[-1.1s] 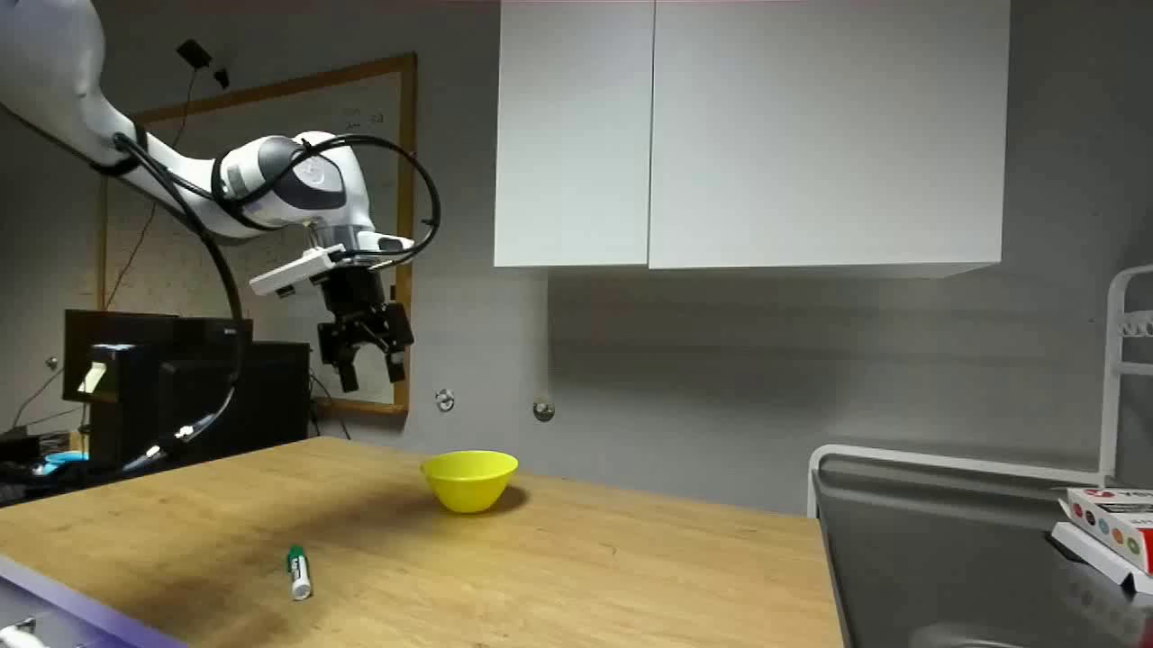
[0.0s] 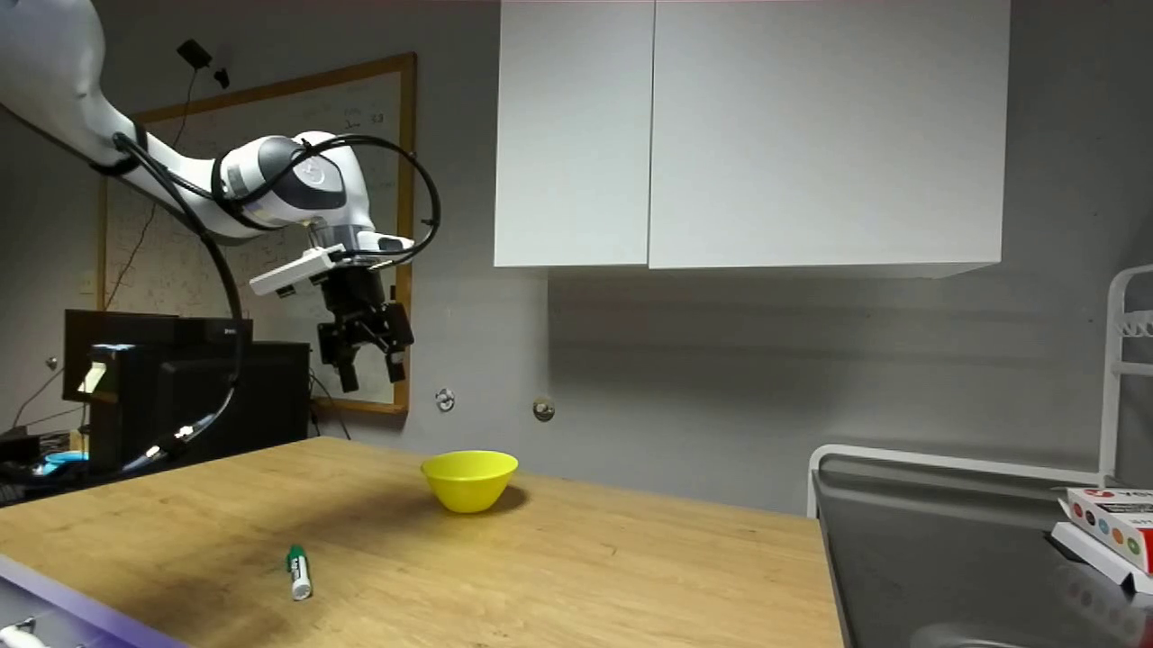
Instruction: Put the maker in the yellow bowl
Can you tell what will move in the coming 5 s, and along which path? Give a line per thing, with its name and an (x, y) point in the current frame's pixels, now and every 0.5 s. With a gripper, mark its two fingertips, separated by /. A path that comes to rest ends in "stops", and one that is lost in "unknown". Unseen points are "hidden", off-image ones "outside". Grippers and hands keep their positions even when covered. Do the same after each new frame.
green-capped marker: (299, 572) (299, 572) (299, 572) (299, 572) (299, 572) (299, 572) (299, 572) (299, 572) (303, 572) (318, 564) (343, 548)
gripper: (398, 381)/(354, 390) (400, 383)/(356, 392) (402, 425)/(349, 440) (397, 522)/(323, 545) (386, 536)/(308, 562) (372, 521)/(296, 542) (363, 516)/(288, 532) (359, 542)/(284, 556) (355, 562)/(280, 575) (349, 564)/(308, 572) (349, 553)/(331, 557)

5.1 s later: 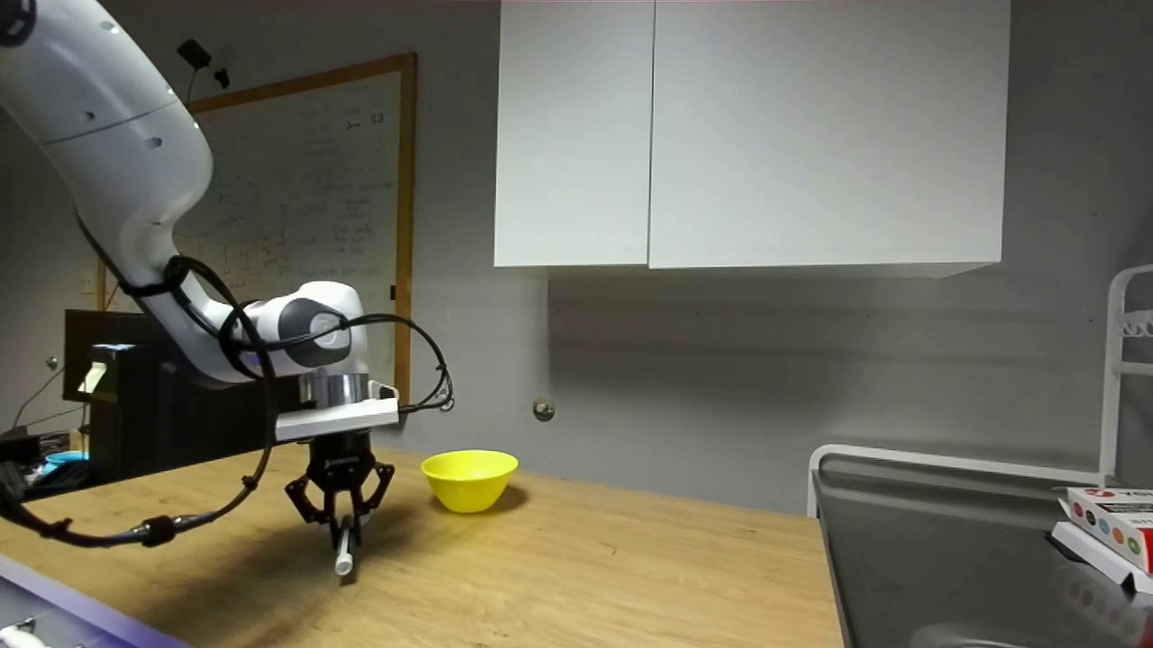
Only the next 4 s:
green-capped marker: (346, 545) (383, 466) (416, 390) (457, 365) (477, 389) (494, 419) (497, 441) (492, 462) (486, 477)
gripper: (356, 547)/(338, 551) (400, 463)/(384, 467) (434, 383)/(422, 387) (472, 361)/(465, 363) (490, 386)/(485, 387) (507, 417)/(503, 418) (510, 442)/(506, 442) (507, 454)/(503, 454) (509, 446)/(497, 447)

